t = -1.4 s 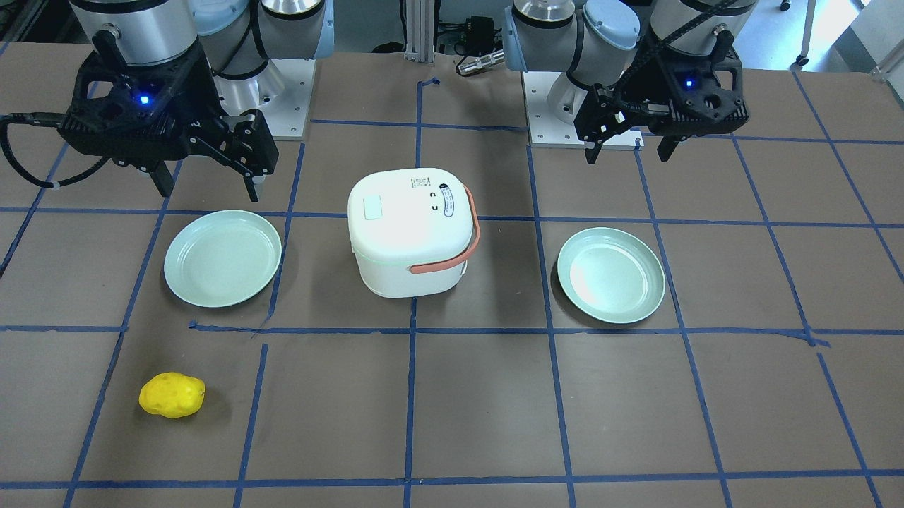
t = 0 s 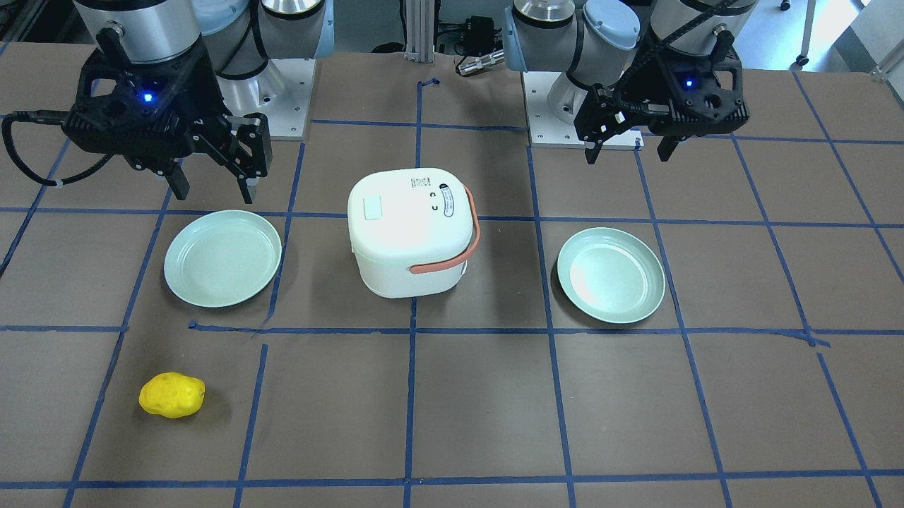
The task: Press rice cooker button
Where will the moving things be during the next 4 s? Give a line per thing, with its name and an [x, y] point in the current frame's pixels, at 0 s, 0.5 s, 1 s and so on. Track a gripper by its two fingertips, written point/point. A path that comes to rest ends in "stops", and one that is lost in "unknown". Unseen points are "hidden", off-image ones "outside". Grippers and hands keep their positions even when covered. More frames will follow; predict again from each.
white rice cooker lid: [410, 210] [410, 210] [410, 210] [410, 210] [410, 210] [410, 210] [428, 197] [455, 177] [468, 168]
robot's right gripper: [249, 198]/[183, 193] [257, 195]/[220, 193] [320, 200]/[316, 200] [355, 202]/[352, 202] [370, 205]/[368, 205] [371, 206]/[368, 207] [367, 201]/[343, 203] [313, 198]/[241, 198] [247, 201]/[164, 198]

